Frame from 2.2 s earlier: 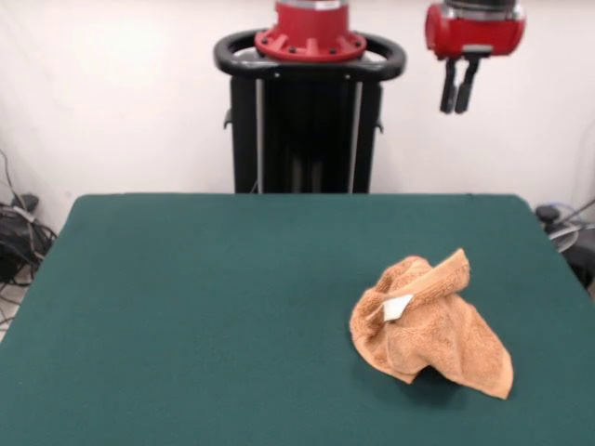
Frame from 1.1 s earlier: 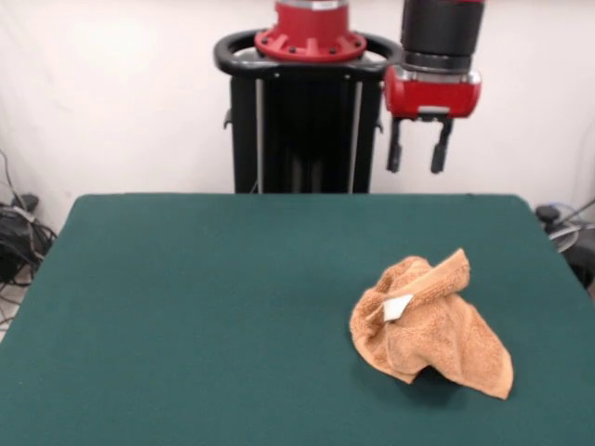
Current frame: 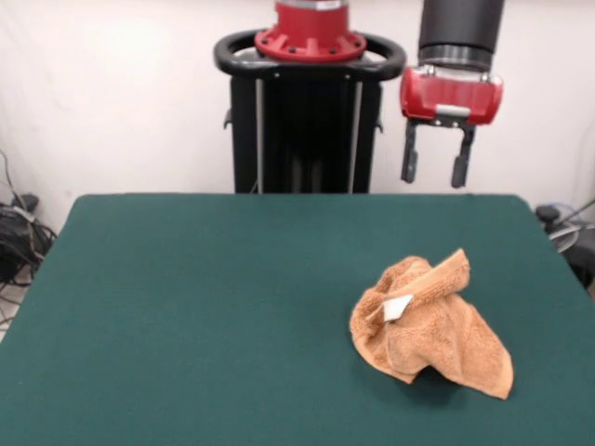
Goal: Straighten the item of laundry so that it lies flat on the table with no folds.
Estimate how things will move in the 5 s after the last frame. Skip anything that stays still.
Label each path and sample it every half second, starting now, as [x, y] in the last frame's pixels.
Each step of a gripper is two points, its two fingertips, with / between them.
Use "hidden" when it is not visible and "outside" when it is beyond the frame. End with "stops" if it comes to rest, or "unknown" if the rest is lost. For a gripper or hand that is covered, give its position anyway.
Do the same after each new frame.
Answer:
orange towel: [430, 328] [430, 328] [432, 329] [436, 331] [441, 334] stops
robot gripper: [407, 181]/[457, 187] [380, 210]/[431, 217] [378, 238]/[425, 244] [392, 257]/[437, 263] [428, 257]/[473, 262] [459, 232]/[508, 235] [462, 231]/[512, 234] [459, 249]/[506, 255] [456, 259]/[501, 268] [456, 268]/[503, 276] [458, 281]/[507, 288]

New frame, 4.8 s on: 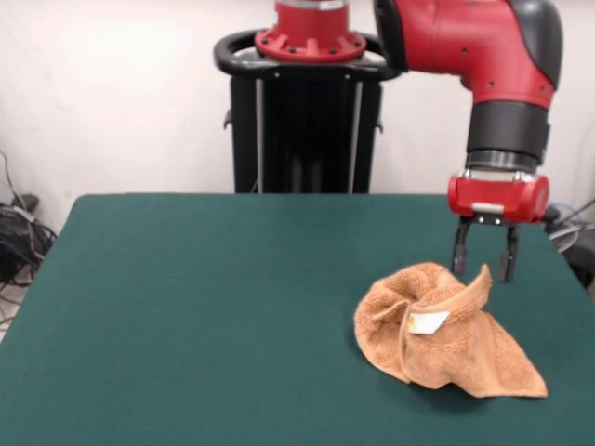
orange towel: [441, 334] [442, 339] [447, 345] stops
robot gripper: [456, 274]/[505, 282] [460, 291]/[511, 298] [470, 306]/[521, 314] [470, 299]/[495, 304] [463, 289]/[480, 293] [451, 279]/[479, 286] [444, 285]/[491, 295] [440, 297]/[492, 308] [441, 305]/[494, 315] [440, 309]/[493, 320] [454, 307]/[505, 319]

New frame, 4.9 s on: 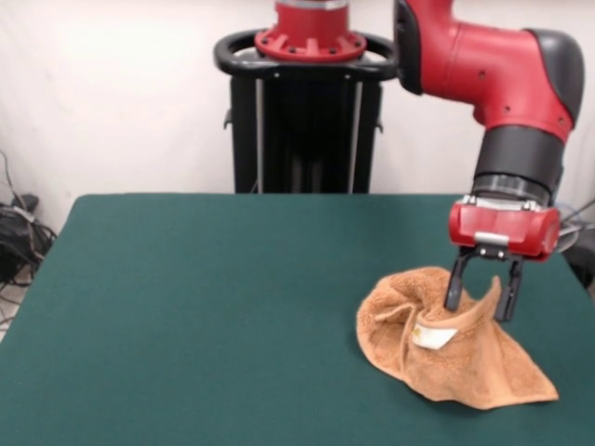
orange towel: [447, 343] [453, 334] [457, 332] [457, 333] [457, 334] [457, 334] [457, 334] [461, 339] [464, 340] [463, 341] [458, 343]
robot gripper: [450, 309]/[502, 321] [469, 299]/[519, 312] [497, 295]/[526, 302] [503, 290]/[521, 295] [487, 278]/[532, 289] [474, 271]/[524, 286] [470, 278]/[521, 294] [475, 298]/[519, 313] [491, 309]/[509, 316] [489, 309]/[509, 317] [481, 305]/[519, 320]

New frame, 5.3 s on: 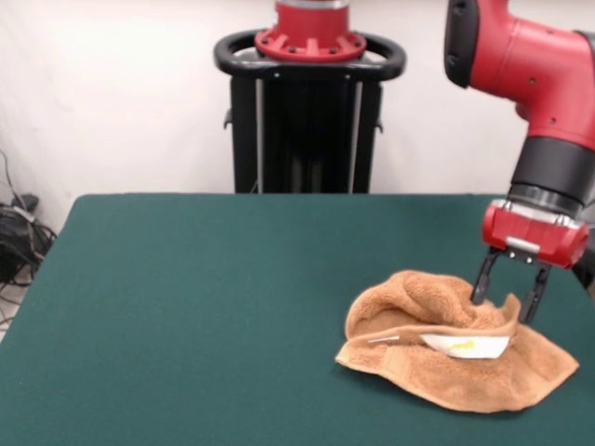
orange towel: [456, 345] [457, 348] [457, 349] [457, 349] [457, 349] [457, 349] [457, 349] [460, 349] [463, 349] [477, 347] [509, 339]
robot gripper: [476, 303]/[524, 322] [487, 304]/[536, 324] [497, 302]/[546, 321] [496, 300]/[546, 320] [472, 304]/[520, 325] [446, 311]/[493, 335] [444, 320]/[490, 344] [453, 332]/[498, 356] [468, 344]/[510, 371] [498, 348]/[529, 372] [538, 342]/[562, 359]

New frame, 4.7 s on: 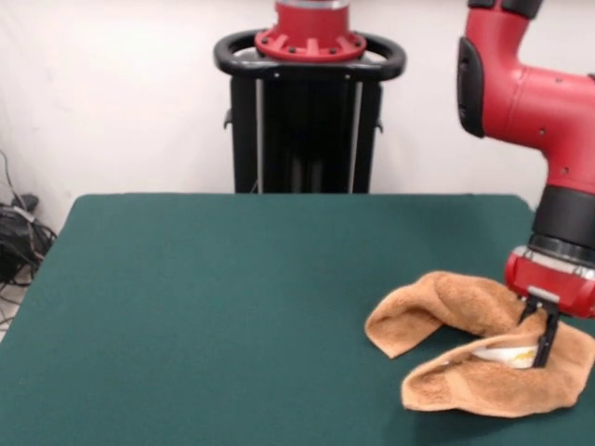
orange towel: [486, 346] [516, 327] [517, 278] [471, 249] [402, 243] [363, 241] [366, 308] [369, 325] stops
robot gripper: [514, 348]/[538, 367] [546, 328]/[570, 345] [548, 269]/[571, 288] [496, 233]/[520, 253] [425, 223]/[447, 243] [385, 220]/[405, 241] [368, 225]/[406, 246] [368, 229]/[414, 249] [369, 240]/[414, 259] [370, 252]/[416, 271] [368, 261]/[412, 282]

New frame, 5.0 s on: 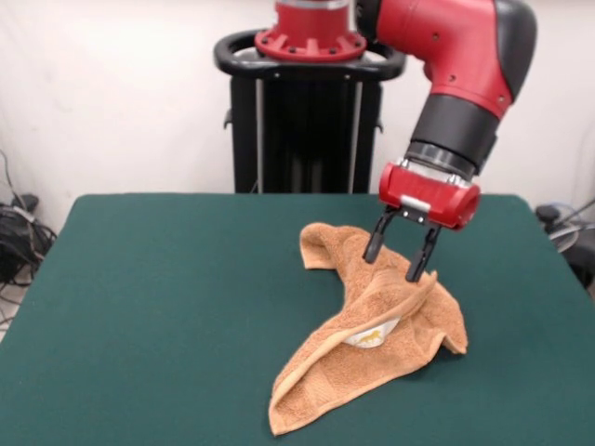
orange towel: [369, 325] [369, 325] [369, 325] [369, 326] [374, 325] [382, 327] [390, 330] [393, 331] stops
robot gripper: [368, 261]/[412, 282] [367, 271]/[409, 292] [365, 285]/[407, 306] [364, 301]/[405, 324] [373, 308]/[414, 332] [377, 308]/[418, 332] [392, 312]/[416, 326] [399, 314]/[414, 324] [391, 315]/[420, 333] stops

